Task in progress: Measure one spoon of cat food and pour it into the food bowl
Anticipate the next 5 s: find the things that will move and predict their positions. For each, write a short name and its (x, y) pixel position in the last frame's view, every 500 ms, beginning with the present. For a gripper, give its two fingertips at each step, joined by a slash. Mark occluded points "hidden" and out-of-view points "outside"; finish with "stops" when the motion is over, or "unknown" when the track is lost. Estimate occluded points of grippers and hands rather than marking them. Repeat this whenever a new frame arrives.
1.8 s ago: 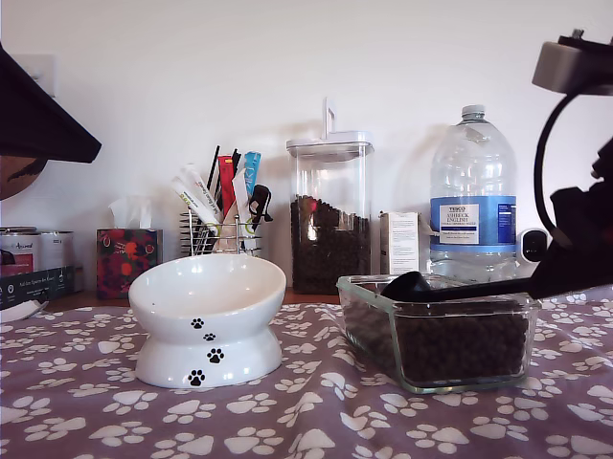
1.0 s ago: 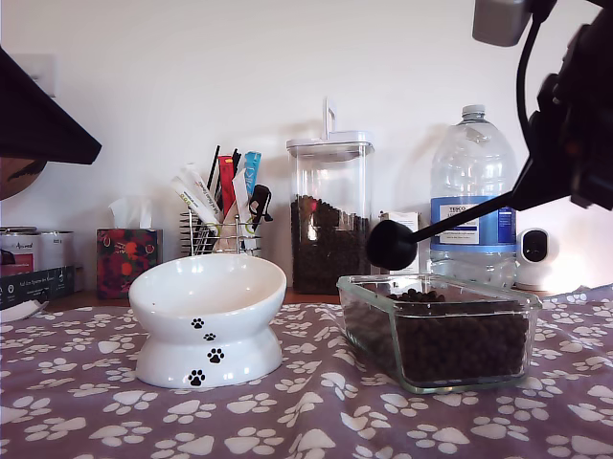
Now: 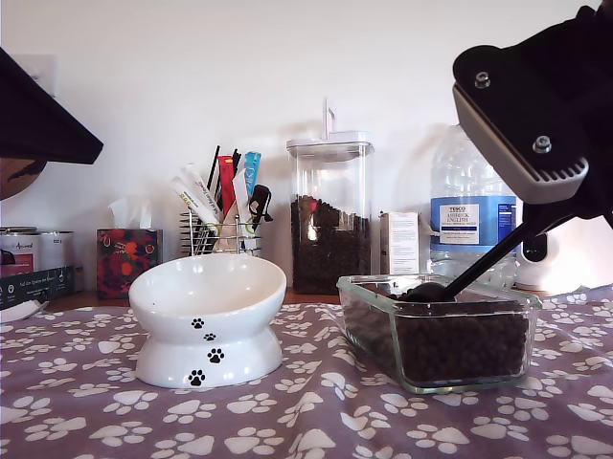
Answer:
black measuring spoon: (474, 271) (464, 278) (460, 278) (457, 277) (455, 275) (453, 273) (455, 281) (456, 290) (453, 291) (451, 291) (449, 291)
right gripper: (530, 233)/(524, 225) (509, 246)/(502, 237) (507, 239)/(500, 231) (504, 237)/(496, 228) (502, 235)/(493, 227) (499, 234)/(490, 226) (497, 249)/(499, 246) (494, 266)/(507, 268) (485, 272)/(501, 274) (476, 277)/(496, 279) (474, 275)/(493, 278)

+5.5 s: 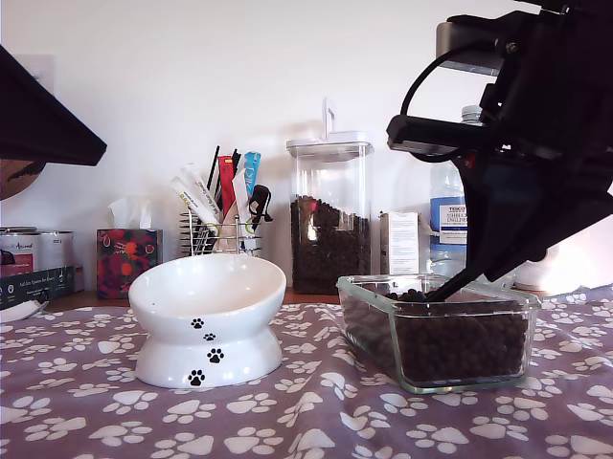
black measuring spoon: (446, 290) (445, 277) (448, 254) (455, 228) (460, 242) (457, 234) (444, 233) (389, 210) (322, 211) (288, 213) (290, 221)
spoonful of brown cat kibble: (411, 306) (410, 296) (412, 277) (417, 249) (417, 254) (411, 237) (395, 236) (340, 218) (276, 227) (242, 233) (246, 240)
right gripper: (471, 273)/(490, 276) (476, 253)/(494, 256) (484, 224)/(501, 228) (496, 196)/(513, 202) (508, 222)/(523, 229) (510, 227)/(523, 237) (500, 227)/(514, 238) (447, 195)/(461, 204) (373, 189)/(388, 196) (337, 186)/(344, 193) (341, 193)/(348, 199)

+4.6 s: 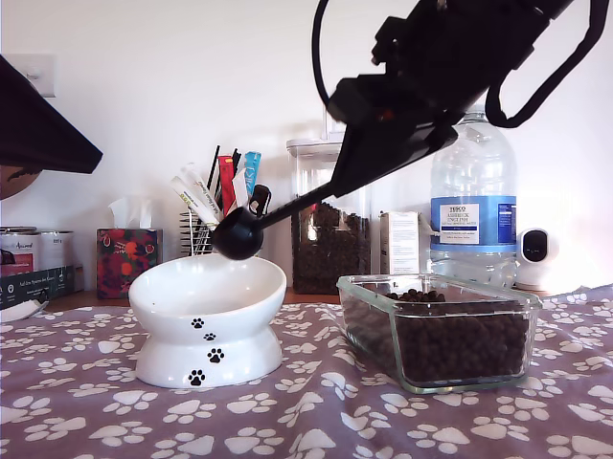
black measuring spoon: (283, 213) (292, 223) (285, 224) (279, 224) (272, 236) (265, 220) (257, 204) (299, 187) (381, 208) (441, 265) (452, 290)
spoonful of brown cat kibble: (237, 233) (248, 242) (239, 247) (232, 255) (229, 287) (225, 299) (220, 310) stops
right gripper: (331, 186)/(337, 192) (344, 194)/(350, 201) (338, 191)/(344, 199) (328, 187)/(335, 195) (316, 195)/(323, 203) (305, 180)/(313, 187) (294, 165)/(302, 172) (337, 160)/(345, 166) (416, 180)/(427, 185) (476, 239)/(495, 242) (492, 283)/(512, 284)

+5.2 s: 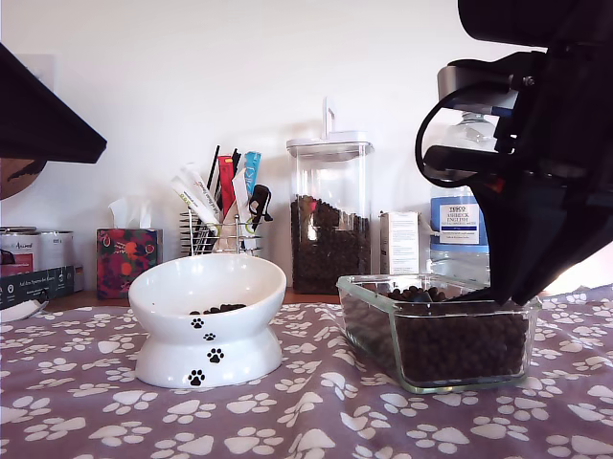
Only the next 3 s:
left gripper: (102, 153)/(102, 149) (102, 153)/(102, 149) (106, 142)/(106, 138) (111, 101)/(111, 97) (99, 90)/(99, 86) (98, 89)/(98, 85) (83, 136)/(83, 133)
right gripper: (498, 300)/(519, 301) (496, 302)/(536, 302) (461, 187)/(491, 190) (440, 146)/(446, 149) (502, 158)/(507, 163) (575, 103)/(579, 110) outside

